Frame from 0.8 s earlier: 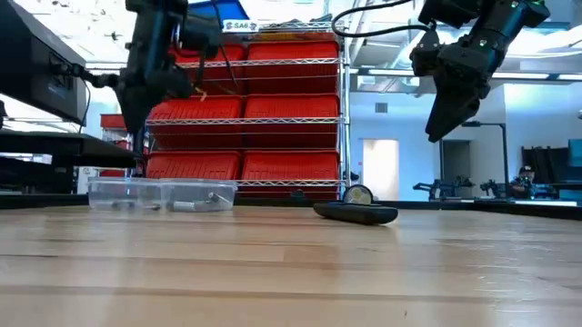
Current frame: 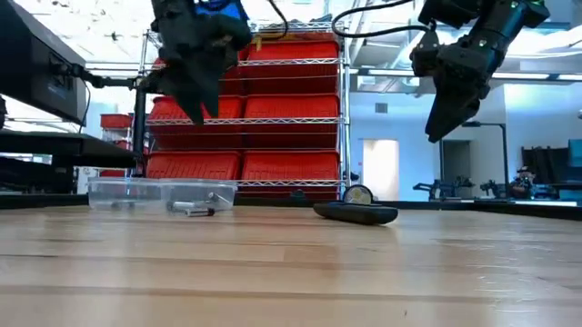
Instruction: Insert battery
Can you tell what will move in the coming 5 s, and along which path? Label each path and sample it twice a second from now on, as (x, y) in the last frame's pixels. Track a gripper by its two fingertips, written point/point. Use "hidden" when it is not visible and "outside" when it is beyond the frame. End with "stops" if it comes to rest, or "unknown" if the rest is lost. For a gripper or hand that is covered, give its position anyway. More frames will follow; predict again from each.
small cylindrical battery: (200, 213) (229, 214) (250, 217) (251, 217) (246, 204) (210, 150) (140, 131) (145, 192) (125, 205) stops
left gripper: (200, 125)/(216, 117) (228, 180)/(243, 176) (236, 221)/(254, 220) (241, 220)/(256, 222) (242, 207)/(248, 209) (208, 153)/(213, 155) (138, 133)/(143, 133) (139, 133)/(151, 133) (195, 74)/(198, 71) (187, 55)/(192, 52) (187, 54)/(192, 51)
right gripper: (427, 134)/(433, 142) (436, 137)/(441, 144) (457, 165)/(461, 169) (457, 166)/(462, 170) (457, 166)/(462, 170) (456, 166)/(461, 170) (452, 163)/(457, 168) (452, 163)/(457, 168) (387, 66)/(391, 70) (455, 9)/(458, 13) outside

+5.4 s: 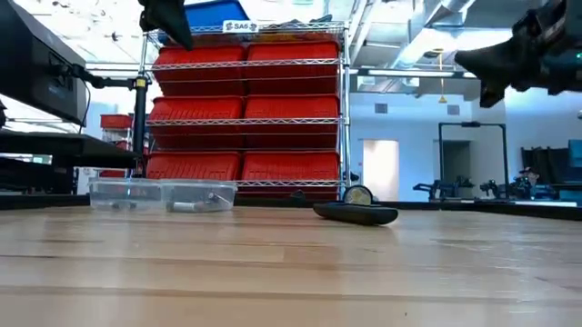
left gripper: (188, 50)/(193, 47) (186, 36)/(191, 34) (213, 47)/(216, 44) (152, 98)/(155, 93) (135, 102)/(138, 97) (139, 98)/(142, 93) stops
right gripper: (454, 56)/(456, 61) (452, 85)/(454, 90) stops

